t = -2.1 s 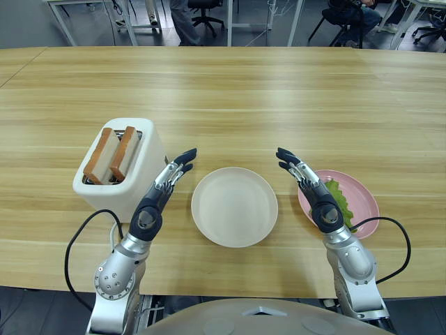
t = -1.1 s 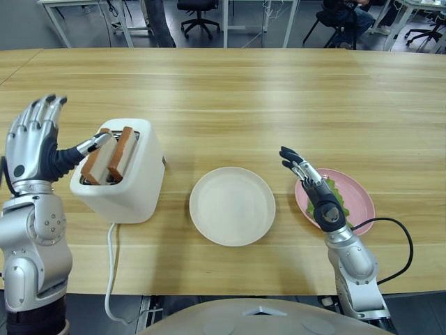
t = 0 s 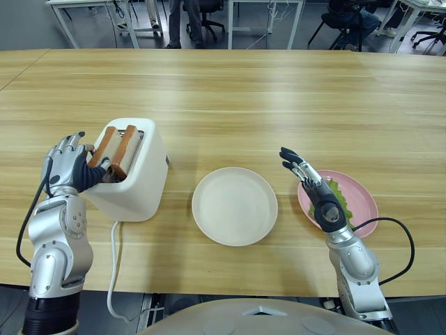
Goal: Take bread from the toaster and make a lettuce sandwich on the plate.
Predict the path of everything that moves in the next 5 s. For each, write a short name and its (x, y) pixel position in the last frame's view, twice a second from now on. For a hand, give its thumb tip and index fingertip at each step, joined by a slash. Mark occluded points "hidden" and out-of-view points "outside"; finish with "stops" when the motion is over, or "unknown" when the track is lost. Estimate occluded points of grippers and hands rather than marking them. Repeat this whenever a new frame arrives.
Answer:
slice of white bread: (105, 157) (85, 121) (128, 94) (176, 152) (224, 209) (235, 218) stops
slice of white bread: (126, 156) (126, 156) (126, 156) (128, 156) (129, 156) (133, 152) (133, 152) (133, 152) (133, 151) (128, 120) (164, 134)
green lettuce leaf: (333, 207) (333, 207) (334, 207) (337, 190) (339, 173) (289, 173) (255, 202) (246, 207) stops
left robot hand: (107, 161)/(91, 147) (75, 110)/(56, 100) (111, 82)/(94, 67) (171, 136)/(158, 120) (231, 190)/(222, 172) (249, 193)/(241, 161) (180, 154)/(146, 104) (162, 154)/(128, 115) (151, 157)/(127, 138) (130, 120)/(113, 106) (163, 130)/(148, 115)
right robot hand: (293, 163)/(281, 147) (298, 194)/(297, 145) (338, 214)/(344, 179) (341, 198)/(345, 174) (344, 183)/(346, 169) (298, 184)/(295, 172) (263, 205)/(258, 192) (255, 209)/(248, 176) (255, 210)/(246, 157) (257, 222)/(244, 163) (267, 242)/(249, 178)

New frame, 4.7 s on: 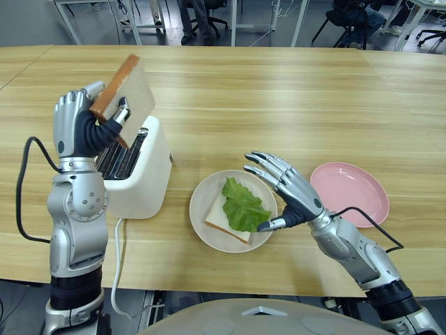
slice of white bread: (125, 101) (191, 156) (243, 199) (237, 202) (237, 214) (241, 199) (241, 198) (241, 203) (240, 205) (240, 205) (236, 204)
left robot hand: (124, 100)/(105, 85) (189, 149)/(176, 135) (240, 188)/(235, 175) (239, 189)/(240, 176) (243, 201)/(244, 188) (244, 188)/(244, 174) (243, 185)/(243, 172) (243, 188)/(241, 175) (242, 191)/(237, 177) (226, 108)/(218, 75) (185, 93)/(185, 89)
right robot hand: (258, 228)/(243, 167) (273, 252)/(252, 185) (283, 274)/(255, 204) (273, 289)/(237, 226) (267, 292)/(232, 234) (265, 292)/(230, 234) (264, 281)/(230, 225) (258, 269)/(229, 222) (252, 260)/(229, 224) (252, 247)/(228, 221) (255, 188)/(254, 185)

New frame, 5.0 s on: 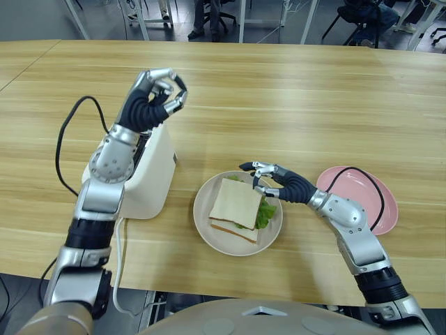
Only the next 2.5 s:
slice of white bread: (238, 219) (236, 219) (235, 214) (236, 189) (241, 168) (243, 166)
slice of white bread: (236, 204) (236, 204) (235, 200) (236, 177) (242, 157) (245, 154)
green lettuce leaf: (247, 205) (247, 205) (247, 201) (247, 178) (252, 159) (254, 157)
beige round plate: (238, 214) (236, 214) (236, 209) (237, 184) (244, 162) (246, 160)
left robot hand: (185, 93)/(185, 89) (195, 207)/(196, 202) (205, 289)/(207, 283) (217, 236)/(220, 231) (218, 206)/(221, 200) (159, 206)/(203, 174)
right robot hand: (255, 188)/(254, 185) (269, 249)/(264, 247) (275, 289)/(268, 289) (253, 244)/(248, 240) (252, 215)/(248, 210) (315, 194)/(285, 177)

